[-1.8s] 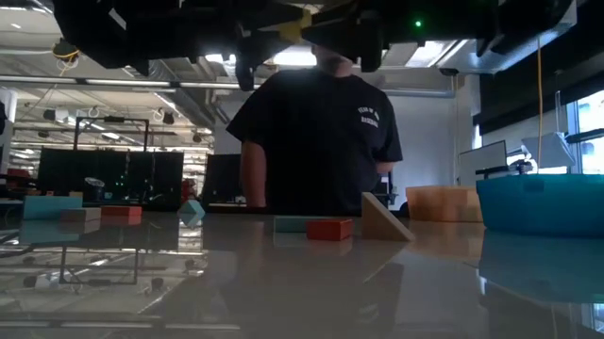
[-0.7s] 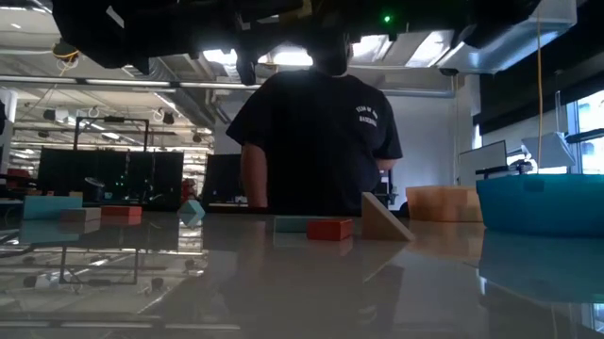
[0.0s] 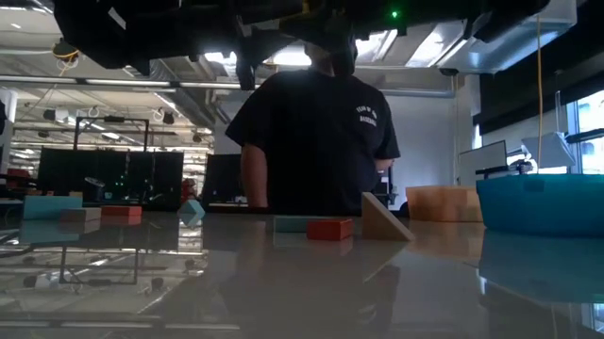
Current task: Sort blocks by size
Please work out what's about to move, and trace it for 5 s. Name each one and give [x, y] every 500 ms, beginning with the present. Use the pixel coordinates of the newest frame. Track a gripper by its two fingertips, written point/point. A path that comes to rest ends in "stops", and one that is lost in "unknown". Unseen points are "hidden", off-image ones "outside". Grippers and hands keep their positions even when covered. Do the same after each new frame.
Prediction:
small yellow block: [306, 11] [309, 15] [375, 61] [431, 132] [455, 162] [462, 180] hidden hidden hidden hidden hidden
robot's left gripper: [303, 32]/[301, 11] [283, 52]/[281, 28] [252, 113]/[255, 99] [253, 111]/[256, 97] [253, 112]/[255, 98] [252, 112]/[255, 99] [251, 114]/[252, 103] [252, 111]/[251, 103] [208, 101]/[197, 88] [78, 141]/[62, 133] [58, 160]/[64, 165]
robot's right gripper: [281, 26]/[287, 15] [299, 29]/[304, 19] [371, 67]/[375, 59] [430, 142]/[436, 138] [450, 169]/[459, 166] [452, 183]/[463, 179] [420, 161]/[434, 158] [374, 130]/[378, 134] [388, 128]/[383, 136] [382, 119]/[379, 131] [381, 118]/[381, 133]

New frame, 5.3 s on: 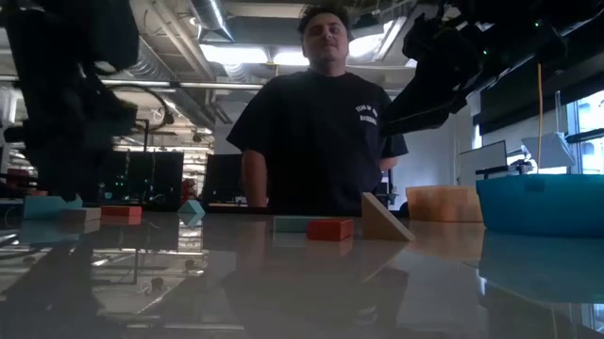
rectangular wooden block: [80, 215] [77, 215] [76, 215] [84, 215] [122, 216] [139, 218] [142, 218] [142, 218] [144, 218] [145, 218] [160, 208]
robot's left gripper: [74, 201]/[93, 204] [83, 204]/[91, 207] [106, 205]/[106, 205] [79, 192]/[79, 192] [113, 211]/[113, 211] [165, 172]/[165, 172] [154, 177]/[156, 174] [136, 205]/[153, 197] [143, 227]/[158, 221] [139, 235]/[142, 238] [151, 226]/[149, 229]

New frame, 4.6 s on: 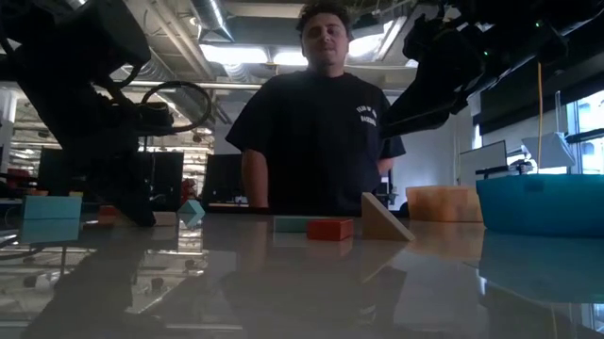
rectangular wooden block: [145, 218] [164, 206] [223, 136] [253, 106] [257, 103] [260, 108] [273, 121] [342, 114] [487, 127] hidden hidden
robot's left gripper: [140, 235]/[141, 238] [158, 220]/[156, 223] [230, 136]/[230, 138] [263, 100]/[262, 102] [265, 102]/[265, 106] [264, 103]/[264, 107] [265, 95]/[264, 99] [216, 73]/[208, 69] [207, 103]/[202, 99] [217, 106]/[214, 101] [238, 130]/[235, 127]
robot's right gripper: [381, 122]/[381, 135] [378, 117]/[379, 131] [351, 94]/[355, 118] [300, 89]/[310, 124] [257, 79]/[271, 116] [254, 97]/[259, 109] [261, 110]/[264, 115] [326, 102]/[328, 106] [474, 123]/[476, 124] [554, 163]/[558, 161] [533, 169]/[547, 163]

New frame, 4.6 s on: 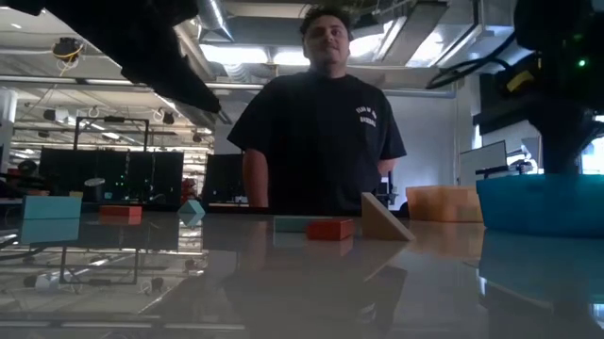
rectangular teal block: [301, 224] [301, 224] [301, 224] [301, 224] [307, 172] [313, 119] [318, 74] [319, 72] [319, 78] [343, 79] [435, 105]
robot's left gripper: [219, 110]/[216, 105] [245, 135]/[243, 132] [286, 185]/[283, 187] [290, 226]/[288, 230] [296, 225]/[293, 228] [301, 134]/[300, 136] [303, 74]/[304, 78] [303, 72]/[305, 76] [302, 74]/[304, 80] [281, 56]/[280, 61] [217, 101]/[210, 101]
robot's right gripper: [551, 172]/[557, 169] [515, 155]/[530, 151] [453, 139]/[464, 142] [451, 142]/[463, 146] [450, 156]/[460, 155] [404, 122]/[414, 134] [335, 45]/[343, 83] [307, 53]/[315, 85] [307, 66]/[309, 74] [332, 72]/[334, 78] [426, 100]/[428, 102]

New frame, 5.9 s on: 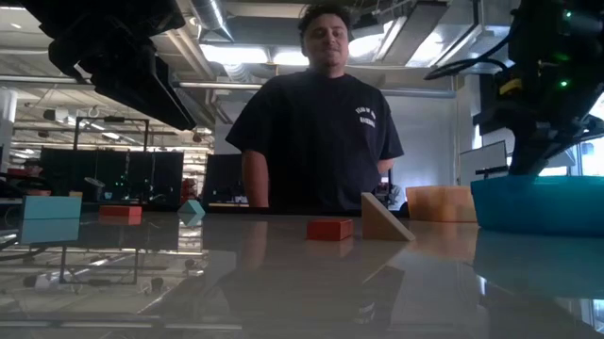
rectangular teal block: [52, 207] [52, 207] [52, 207] [52, 207] [52, 207] [52, 207] [52, 207] [65, 200] [123, 166] [205, 108] [265, 56]
robot's left gripper: [194, 126]/[187, 127] [194, 126]/[188, 126] [163, 113]/[158, 109] [54, 163]/[58, 162] [80, 170]/[88, 175] [77, 181]/[85, 188] [62, 198]/[67, 206] [56, 215]/[56, 218] [112, 187]/[111, 188] [223, 105]/[223, 102] [274, 53]/[274, 48]
robot's right gripper: [514, 172]/[519, 171] [519, 180]/[530, 179] [456, 140]/[475, 146] [437, 142]/[453, 147] [436, 152]/[453, 155] [436, 152]/[453, 155] [436, 152]/[453, 155] [437, 152]/[452, 154] [426, 144]/[440, 147] [391, 121]/[400, 130] [319, 63]/[324, 89]

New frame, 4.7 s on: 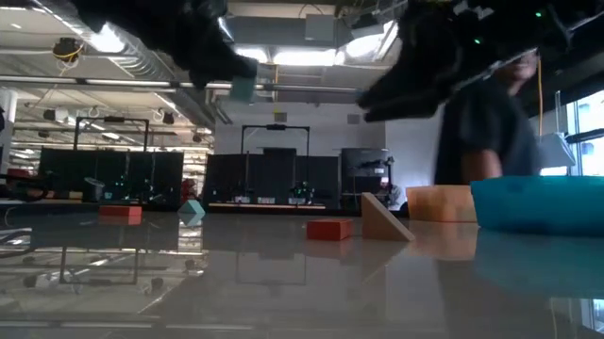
rectangular teal block: [244, 79] [278, 52] [298, 44] [319, 51] [365, 77] [430, 118] [506, 169] hidden hidden hidden hidden
robot's left gripper: [254, 79]/[254, 76] [292, 45]/[292, 40] [309, 40]/[309, 35] [309, 37]/[308, 31] [282, 50]/[277, 36] [214, 125]/[212, 119] [215, 129]/[213, 123] [214, 126]/[212, 122] [162, 140]/[167, 144] [127, 190]/[120, 197] [122, 212]/[109, 219]
robot's right gripper: [360, 105]/[367, 120] [305, 57]/[310, 83] [290, 54]/[295, 68] [292, 62]/[294, 66] [311, 76]/[313, 78] [447, 132]/[450, 133] [525, 186]/[530, 185] [522, 188]/[537, 183] [457, 127]/[473, 127] [435, 125]/[448, 128] [432, 124]/[445, 128]

